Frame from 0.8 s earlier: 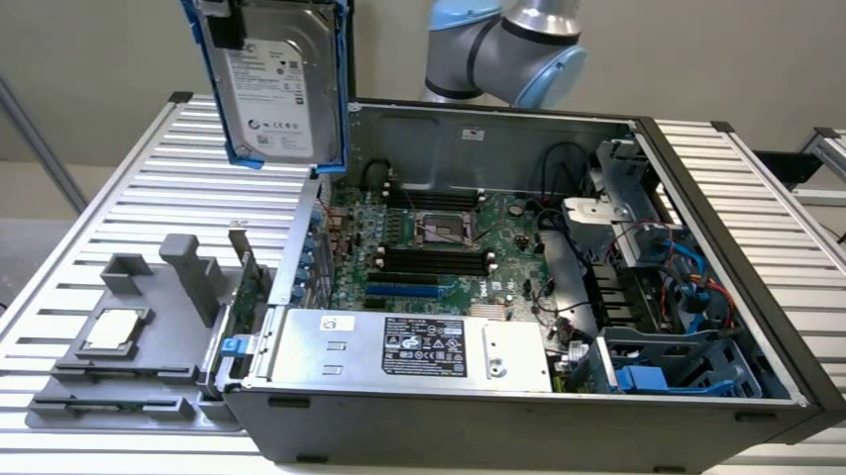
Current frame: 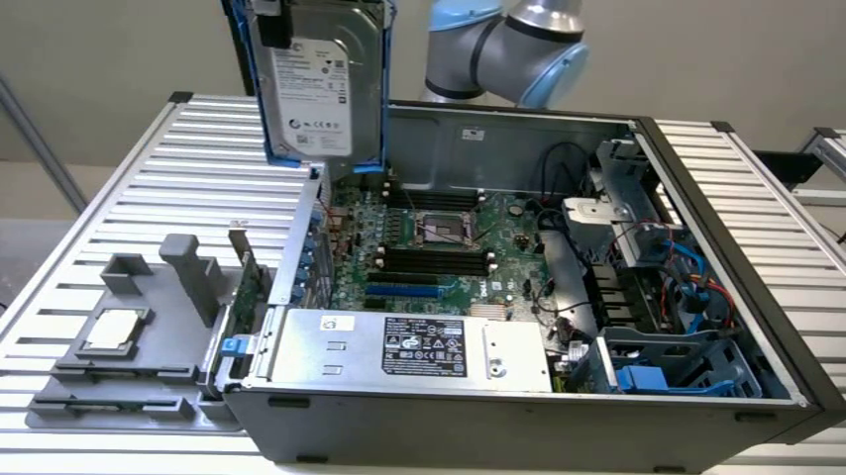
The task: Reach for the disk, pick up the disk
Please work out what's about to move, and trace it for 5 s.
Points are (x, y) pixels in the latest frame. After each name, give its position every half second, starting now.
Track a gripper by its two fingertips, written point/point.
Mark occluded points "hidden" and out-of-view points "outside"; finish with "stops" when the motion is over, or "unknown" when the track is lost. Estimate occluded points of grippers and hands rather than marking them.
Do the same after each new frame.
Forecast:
hard disk in blue caddy: (319, 80) (347, 82) (375, 85) (402, 88) (429, 90) (458, 94) (487, 97) (516, 101) (545, 104) (573, 110) (601, 116)
gripper: (288, 30)/(282, 42) (317, 32)/(312, 44) (345, 35)/(342, 48) (373, 38)/(371, 51) (402, 42)/(402, 55) (431, 46)/(432, 60) (460, 50)/(462, 64) (489, 54)/(492, 68) (517, 58)/(522, 72) (545, 63)/(551, 77) (573, 67)/(580, 82)

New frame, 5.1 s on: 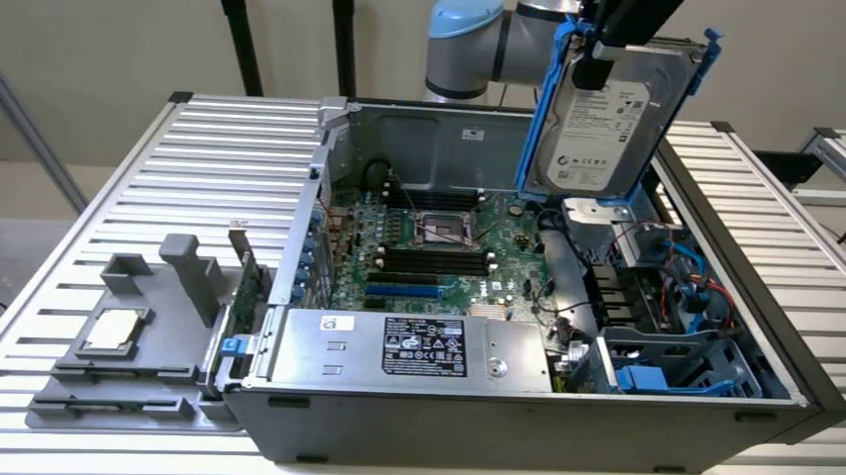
hard disk in blue caddy: (607, 117) (629, 126) (649, 135) (665, 146) (682, 157) (701, 170) (720, 183) (739, 195) (754, 206) (766, 217) (775, 229)
gripper: (578, 68)/(586, 83) (604, 75)/(613, 90) (622, 85)/(632, 101) (638, 97)/(650, 114) (657, 109)/(669, 128) (677, 122)/(691, 142) (699, 135)/(714, 156) (721, 144)/(738, 166) (735, 152)/(754, 175) (746, 162)/(765, 187) (754, 172)/(774, 200)

